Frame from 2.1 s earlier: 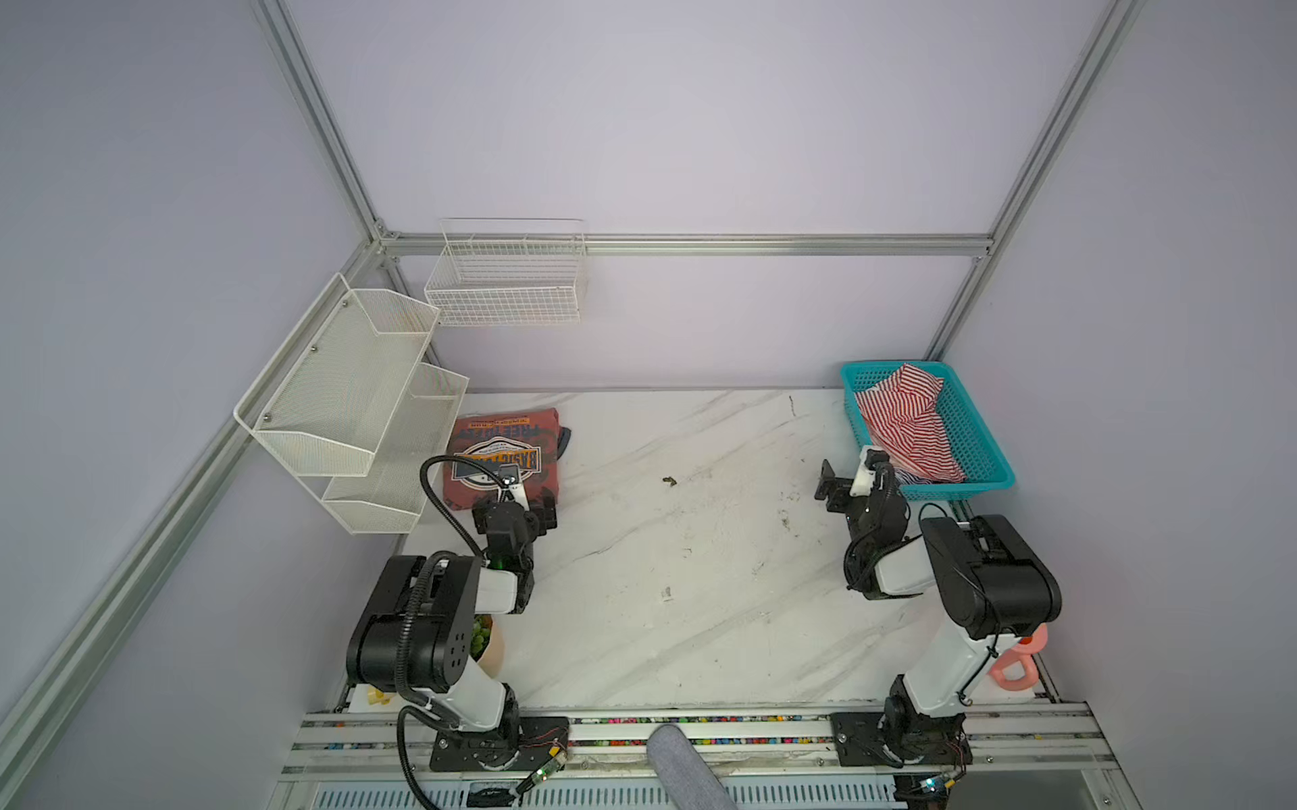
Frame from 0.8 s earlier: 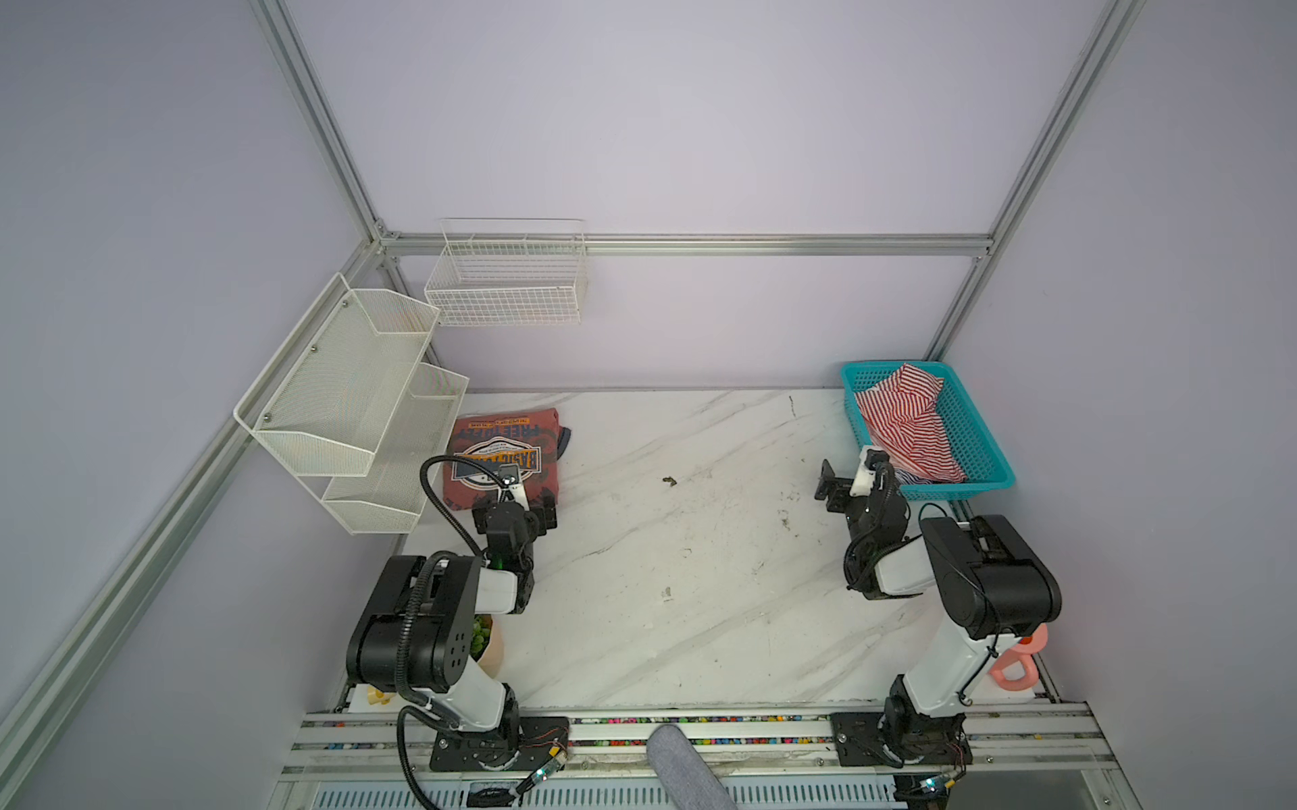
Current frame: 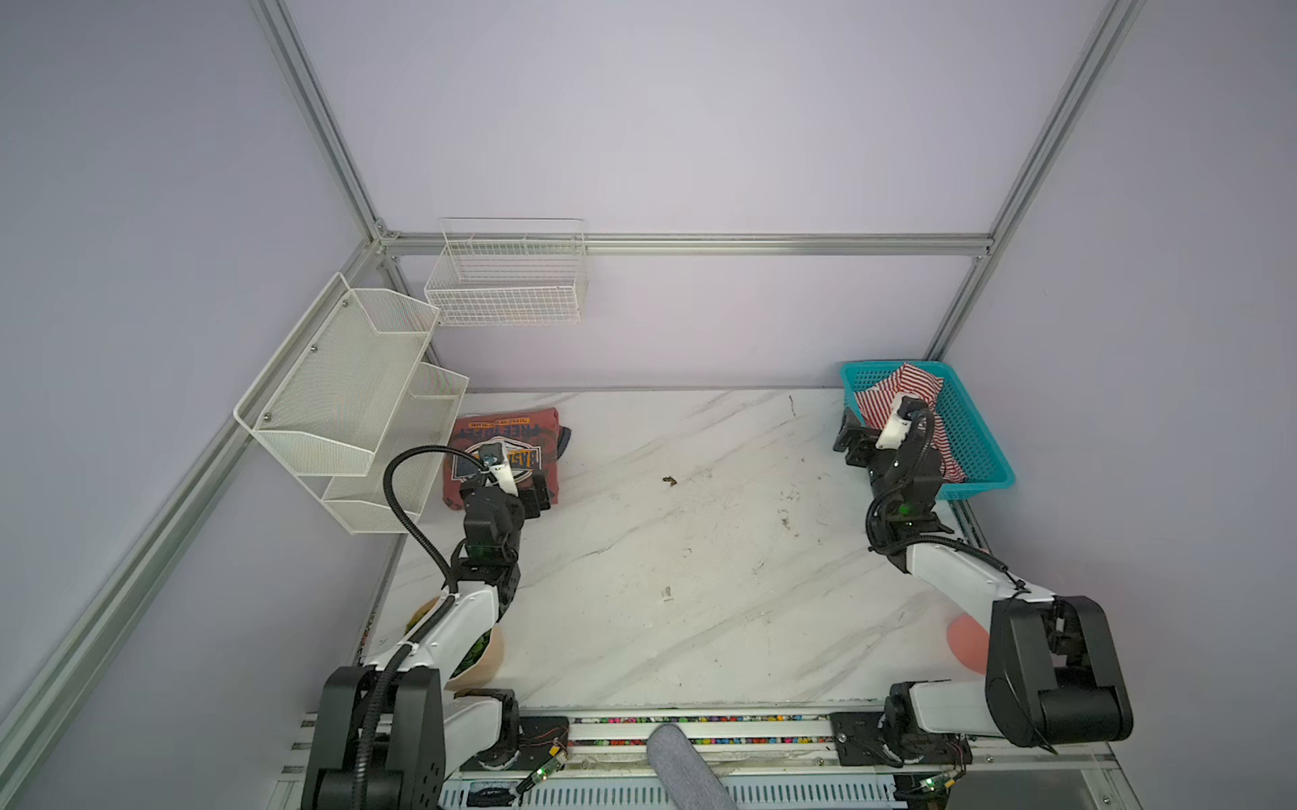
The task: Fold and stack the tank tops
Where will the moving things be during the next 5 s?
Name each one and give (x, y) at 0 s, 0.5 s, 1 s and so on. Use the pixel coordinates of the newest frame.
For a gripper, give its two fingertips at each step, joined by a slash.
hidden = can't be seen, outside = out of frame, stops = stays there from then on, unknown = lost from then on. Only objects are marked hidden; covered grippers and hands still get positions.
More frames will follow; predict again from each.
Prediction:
red and white striped tank top: (908, 423) (908, 423) (908, 423) (908, 423) (907, 421) (908, 411) (901, 376) (845, 361) (740, 431) (690, 475) (689, 495)
robot's left gripper: (488, 471)/(536, 466) (548, 463)/(587, 458) (573, 477)/(611, 474) (579, 483)/(617, 479) (584, 478)/(622, 476) (585, 475)/(624, 474) (580, 468)/(620, 467) (571, 463)/(613, 462) (564, 464)/(607, 463) (543, 481)/(591, 478) (542, 505)/(588, 501)
robot's right gripper: (845, 409)/(894, 416) (890, 373)/(930, 389) (885, 428)/(912, 446) (887, 444)/(894, 449) (900, 431)/(901, 432) (930, 385)/(931, 386) (933, 291)/(934, 291) (876, 204)/(877, 204) (726, 363)/(726, 363) (656, 513)/(657, 513) (658, 522)/(683, 513)

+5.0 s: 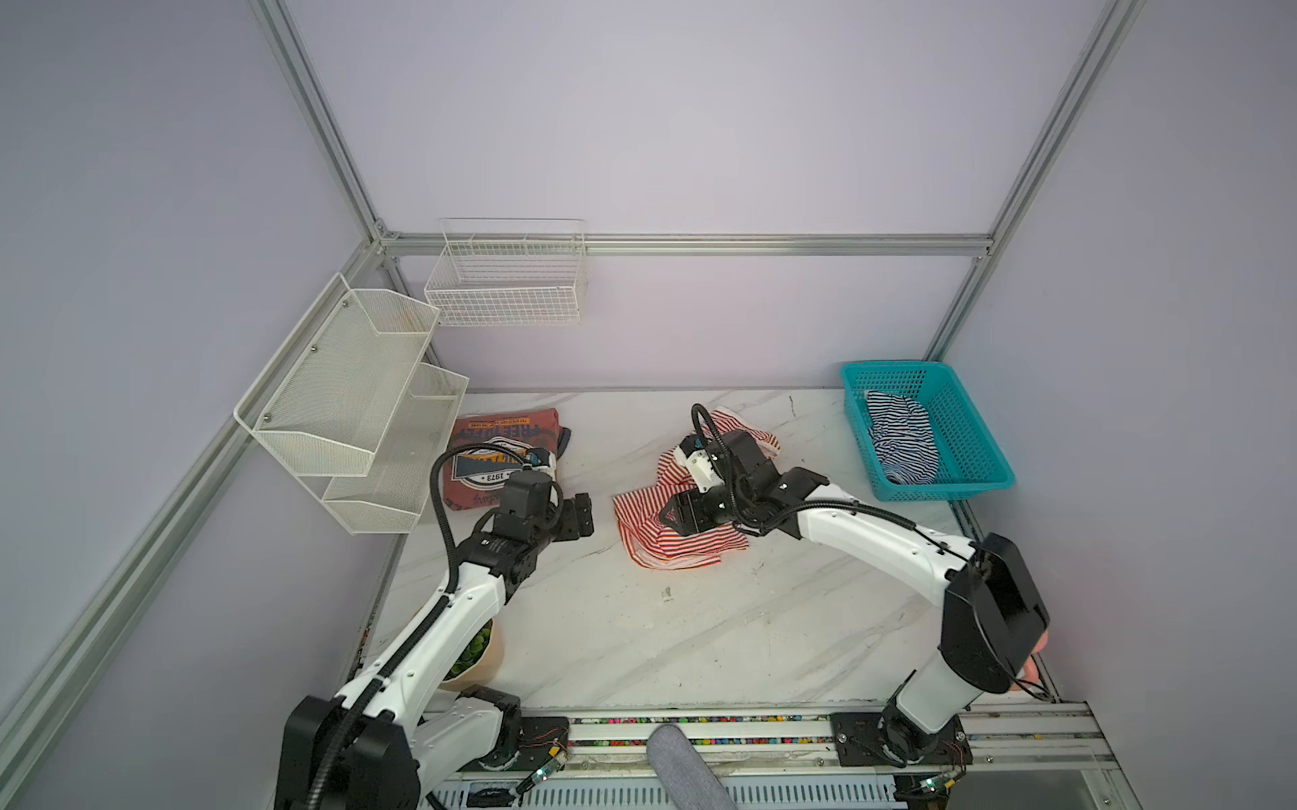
red and white striped tank top: (689, 496) (689, 496) (689, 496) (689, 496) (689, 496) (693, 490) (701, 479) (696, 446) (689, 403) (665, 417) (639, 461)
robot's left gripper: (545, 507)/(589, 504) (569, 492)/(607, 491) (579, 495)/(616, 495) (587, 496)/(622, 495) (604, 495)/(632, 494) (618, 509)/(632, 508) (619, 465)/(619, 465) (605, 400)/(605, 400) (607, 321)/(608, 321) (572, 319)/(572, 319) (564, 340)/(564, 340)
robot's right gripper: (660, 518)/(686, 509) (726, 525)/(754, 526) (732, 539)/(759, 541) (731, 542)/(748, 543) (737, 546)/(738, 546) (739, 531)/(740, 531) (759, 459)/(760, 459) (784, 373)/(786, 373) (791, 283)/(793, 282) (804, 300)/(806, 300) (792, 361)/(794, 361)

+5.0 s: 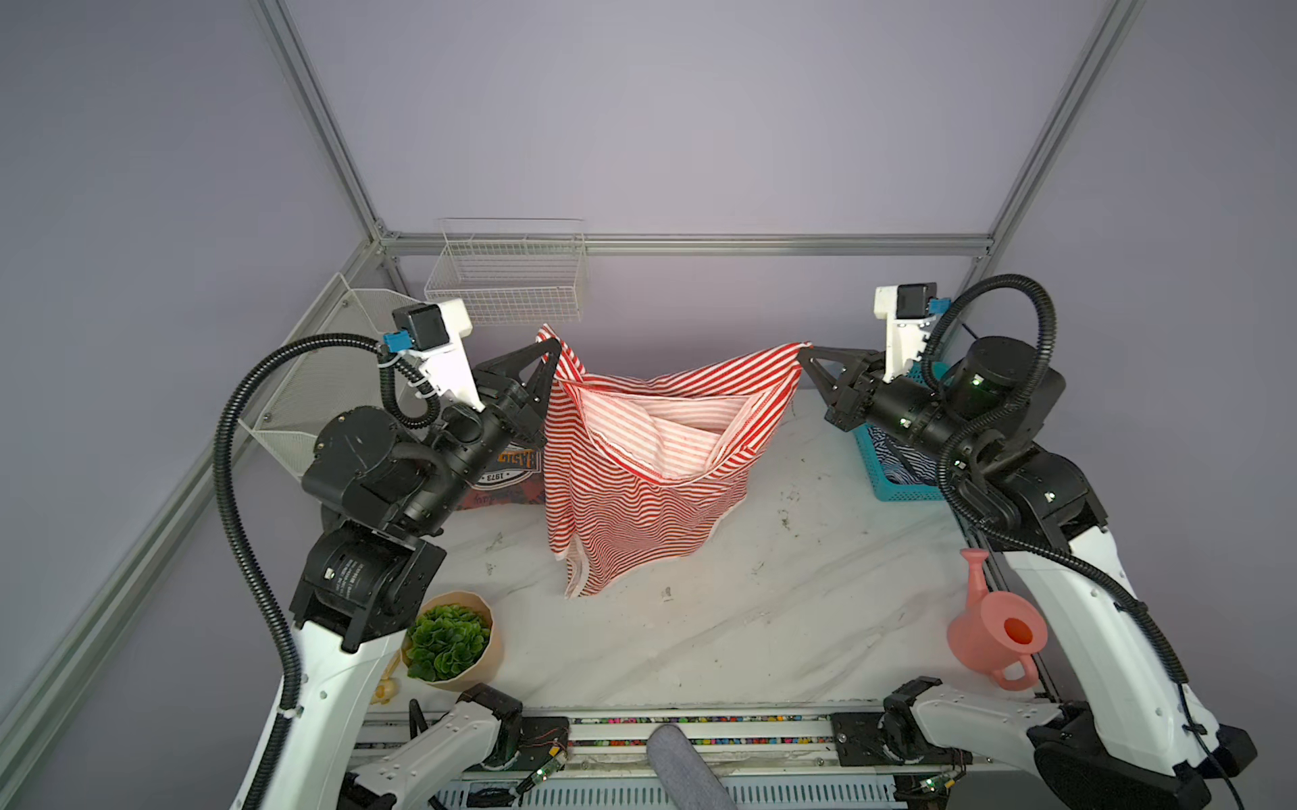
red and white striped tank top: (640, 458) (641, 472) (688, 493) (719, 524) (719, 537) stops
robot's left gripper: (561, 341)/(562, 341) (667, 330)/(667, 330) (785, 403)/(785, 403) (786, 443)/(817, 459) (724, 474)/(754, 488) (690, 579)/(721, 589) (692, 597)/(725, 604) (700, 607)/(732, 613) (703, 612)/(732, 618) (708, 615)/(728, 618) (709, 618)/(709, 618)
robot's right gripper: (798, 355)/(799, 354) (724, 489)/(725, 489) (687, 570)/(690, 570) (704, 567)/(721, 574) (764, 538)/(793, 547) (805, 518)/(837, 529) (812, 527)/(833, 534) (812, 533)/(829, 538) (813, 544)/(821, 547) (817, 540)/(819, 541) (828, 500)/(830, 501)

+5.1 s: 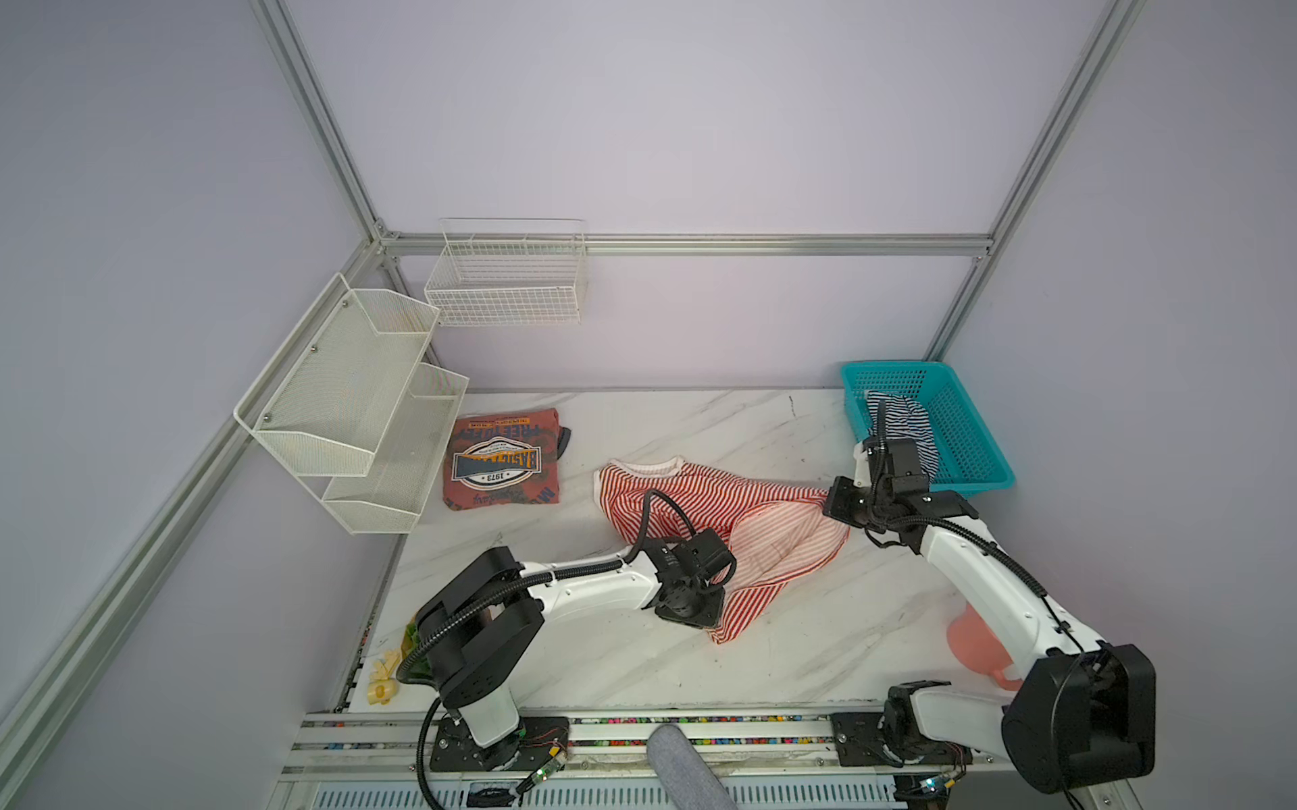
red and white striped tank top: (726, 535) (719, 531) (712, 531) (709, 535) (709, 535) (709, 535) (709, 535) (709, 535) (709, 530) (709, 505) (706, 476)
robot's left gripper: (705, 618)/(705, 618) (646, 574)/(646, 574) (630, 562)/(649, 573) (653, 602)/(674, 605) (673, 617)/(692, 620) (656, 621)/(674, 624) (647, 619)/(665, 623) (654, 611)/(672, 615) (655, 615)/(664, 617) (646, 584)/(647, 584) (577, 456)/(577, 456)
robot's right gripper: (829, 501)/(830, 501) (829, 497)/(830, 497) (823, 530)/(824, 530) (820, 536)/(822, 537) (820, 537)/(821, 538) (819, 537)/(820, 538) (818, 538)/(819, 539) (817, 538)/(818, 539) (817, 538)/(818, 538) (817, 525)/(818, 525) (812, 449)/(813, 450)

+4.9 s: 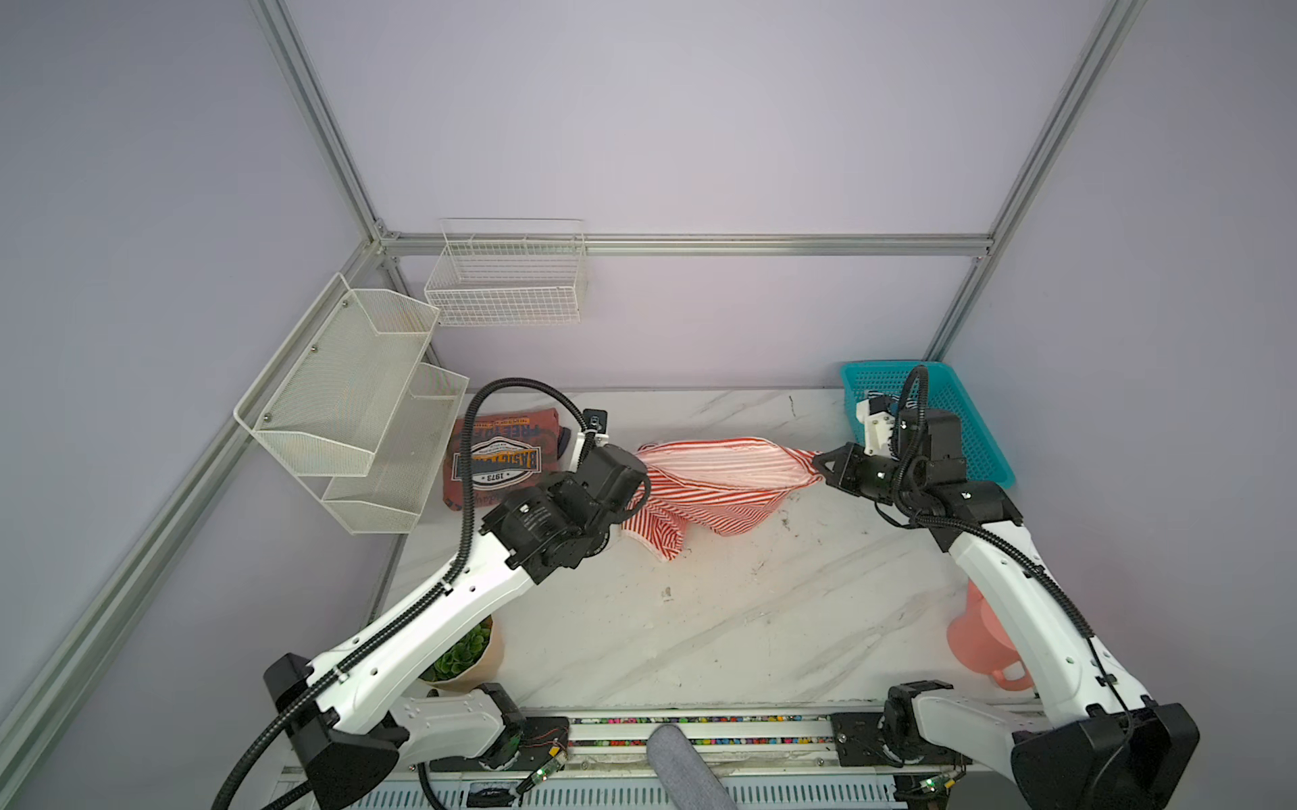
red and white striped tank top: (709, 486) (691, 443) (657, 464) (711, 406) (725, 419) (726, 452) (722, 490) (732, 370) (734, 353) (730, 470) (744, 518)
robot's left gripper: (590, 473)/(591, 473) (569, 387)/(570, 387) (532, 386)/(532, 386) (627, 304)/(627, 305) (625, 276)/(626, 276) (658, 487)/(658, 487) (627, 513)/(627, 513) (642, 267)/(642, 267) (656, 265)/(656, 265) (706, 476)/(707, 476) (686, 551)/(694, 559)
robot's right gripper: (813, 460)/(814, 461) (824, 380)/(825, 380) (815, 414)/(815, 415) (793, 309)/(793, 310) (824, 292)/(824, 293) (799, 489)/(800, 489) (811, 477)/(811, 478) (808, 274)/(808, 274) (810, 263)/(810, 264) (787, 453)/(787, 453) (810, 533)/(811, 533)

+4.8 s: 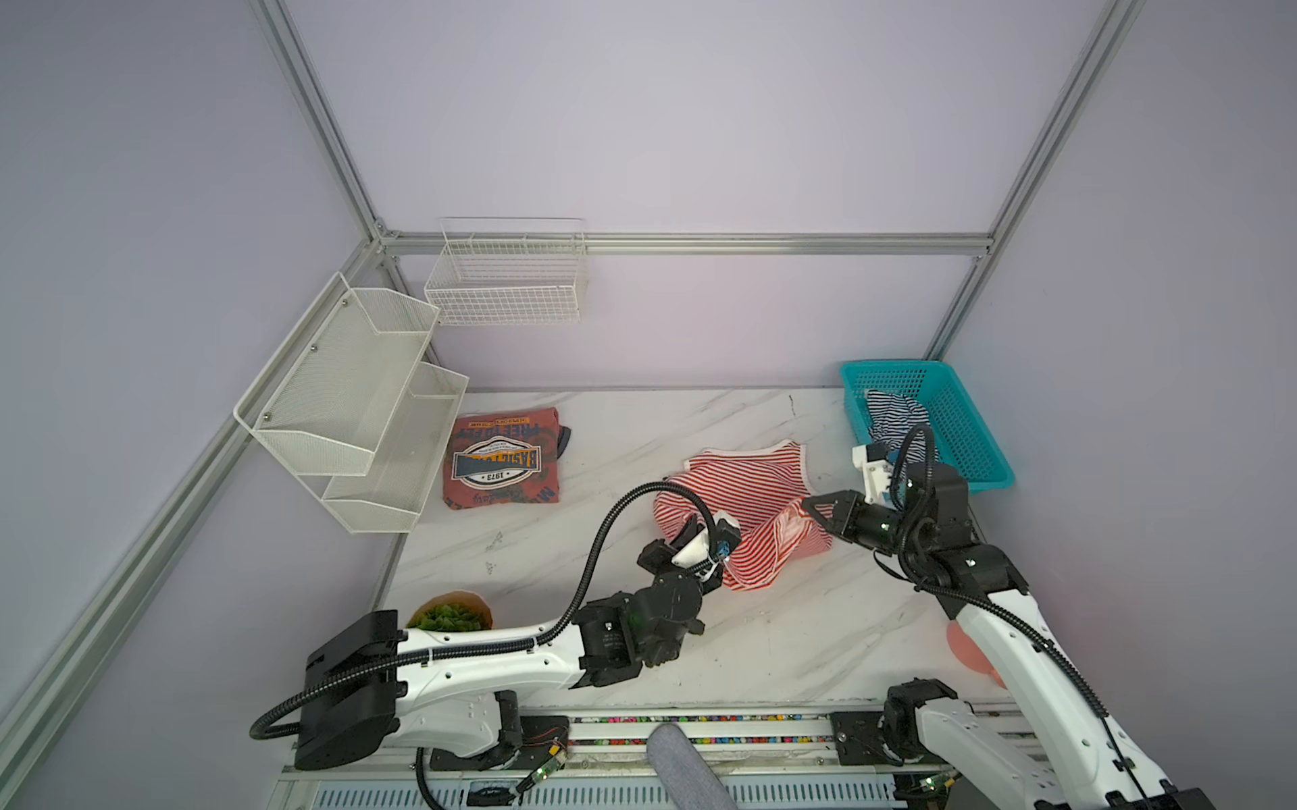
red and white striped tank top: (744, 510) (744, 533) (744, 556) (744, 559) (744, 559) (740, 554) (738, 525) (734, 514) (708, 540) (719, 537) (726, 533)
robot's left gripper: (697, 518)/(697, 518) (665, 583)/(687, 607) (653, 568)/(691, 605) (665, 459)/(695, 476) (691, 485)/(709, 495) (663, 495)/(680, 501) (630, 548)/(650, 548) (613, 560)/(651, 561) (556, 519)/(594, 513) (568, 537)/(598, 534) (590, 545)/(609, 545)
robot's right gripper: (804, 505)/(804, 505) (832, 559)/(836, 562) (836, 572)/(849, 582) (810, 550)/(822, 558) (786, 559)/(804, 567) (777, 533)/(795, 539) (748, 464)/(765, 465) (717, 445)/(736, 443) (645, 514)/(666, 505) (675, 512)/(699, 507) (667, 503)/(690, 499)

